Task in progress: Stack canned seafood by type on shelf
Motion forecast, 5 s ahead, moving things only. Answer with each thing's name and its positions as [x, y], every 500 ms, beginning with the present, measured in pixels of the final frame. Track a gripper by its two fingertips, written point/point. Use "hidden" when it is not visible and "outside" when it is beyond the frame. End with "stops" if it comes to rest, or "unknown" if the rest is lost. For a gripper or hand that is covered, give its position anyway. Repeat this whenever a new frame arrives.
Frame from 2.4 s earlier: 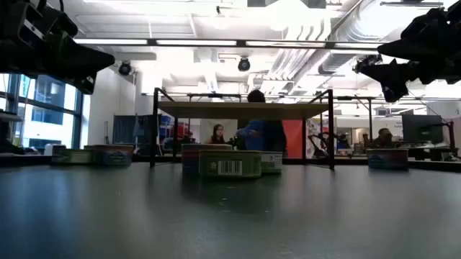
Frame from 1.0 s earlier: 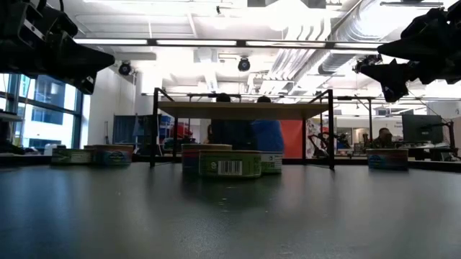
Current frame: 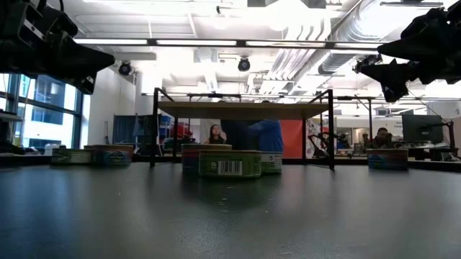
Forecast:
blue and pink salmon can: hidden hidden hidden hidden hidden hidden hidden hidden hidden [430, 166] [378, 166]
left gripper: [114, 58]/[114, 62] [114, 58]/[114, 62] [114, 58]/[114, 62] [114, 58]/[114, 62] [114, 58]/[114, 62] [114, 57]/[114, 60] [111, 26]/[111, 30] [140, 22]/[139, 26] [202, 11]/[200, 16] [251, 23]/[248, 28] [271, 74]/[268, 80]
right gripper: [377, 50]/[359, 70] [377, 50]/[359, 70] [377, 50]/[359, 70] outside [303, 0]/[285, 28] [273, 0]/[261, 29] outside outside outside outside outside

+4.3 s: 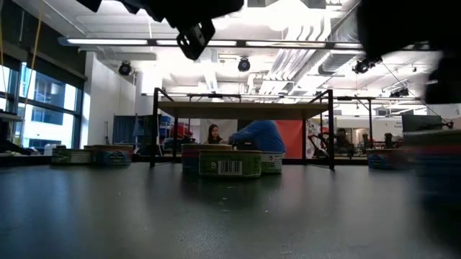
blue and pink salmon can: [451, 166] [399, 166] [347, 166] [342, 167] [346, 167] [345, 167] [331, 163] [299, 154] [266, 144] [239, 139] [222, 138]
left gripper: [243, 2]/[241, 7] [263, 53]/[260, 59] [283, 105]/[279, 111] [287, 126]/[283, 132] [290, 131]/[287, 137] [297, 119]/[294, 127] [286, 114]/[283, 121] [252, 123]/[248, 128] [217, 132]/[213, 135] [183, 100]/[179, 103] [149, 8]/[148, 12]
right gripper: outside outside [423, 160]/[415, 158] [406, 158]/[399, 157] [394, 157]/[389, 156] [400, 163]/[395, 161] [406, 170]/[401, 168] outside outside outside [232, 70]/[243, 69]

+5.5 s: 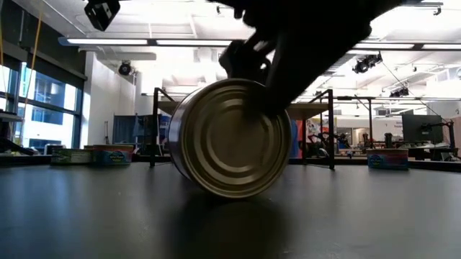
blue and pink salmon can: [230, 138] [235, 91] [245, 43] [270, 74] [294, 90] [297, 94] stops
right gripper: [252, 117]/[237, 109] [251, 88]/[237, 88] [254, 39]/[246, 50] [276, 72]/[270, 75] [297, 92]/[292, 92] [304, 97]/[299, 95] [314, 79]/[313, 77] [360, 81]/[360, 80] [392, 126]/[389, 125] [390, 149]/[387, 148] [393, 152]/[389, 151]

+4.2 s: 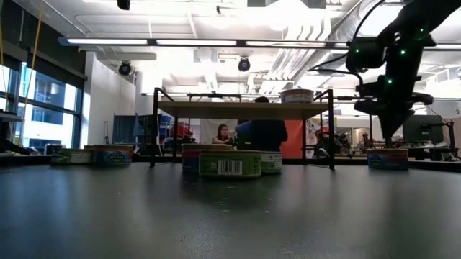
blue and pink salmon can: [388, 159] [391, 160] [395, 160] [399, 161] [400, 163] [392, 165] [382, 165] [382, 165] [381, 165] [381, 165] [366, 156]
left gripper: outside outside outside outside outside [243, 20]/[240, 26] [311, 60]/[308, 68] [353, 117]/[349, 121] [351, 126]/[346, 130] [349, 135]/[344, 139] [307, 115]/[303, 119]
right gripper: [389, 147]/[386, 146] [391, 151]/[388, 149] [394, 154]/[390, 153] [397, 155]/[393, 155] [399, 157]/[393, 156] [396, 158]/[390, 158] outside outside outside [439, 160]/[434, 158] outside

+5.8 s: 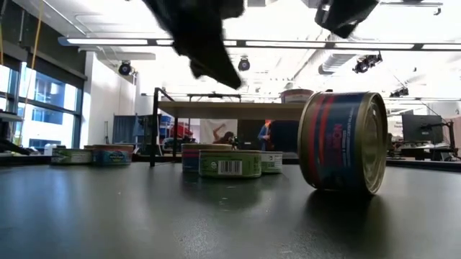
blue and pink salmon can: [342, 143] [349, 144] [337, 135] [278, 47] [284, 57] [290, 67] [296, 77] [296, 79] stops
right gripper: outside [406, 101]/[326, 107] [357, 119]/[320, 113] [285, 41]/[275, 46] [289, 54]/[282, 57] [293, 67]/[288, 67] [297, 81]/[295, 78] [296, 83]/[294, 79] [294, 86]/[294, 82] [292, 57]/[299, 55] [319, 43]/[326, 36]

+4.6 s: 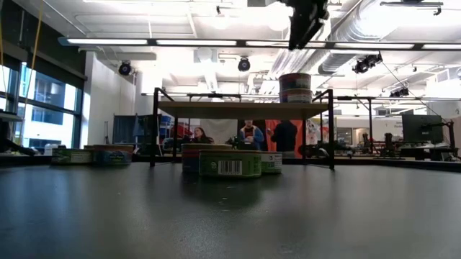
blue and pink salmon can: hidden hidden hidden hidden hidden hidden hidden [305, 163] [300, 144] [276, 142] [274, 142]
left gripper: outside outside outside outside [272, 1]/[269, 7] [275, 32]/[272, 37] [281, 82]/[277, 87] [287, 132]/[282, 137] [269, 127]/[264, 134] [226, 136]/[223, 141] [148, 57]/[145, 63]
right gripper: [291, 50]/[300, 48] [326, 41]/[332, 33] outside outside outside outside outside [381, 163]/[376, 160] [347, 113]/[341, 112] outside [322, 32]/[279, 61]

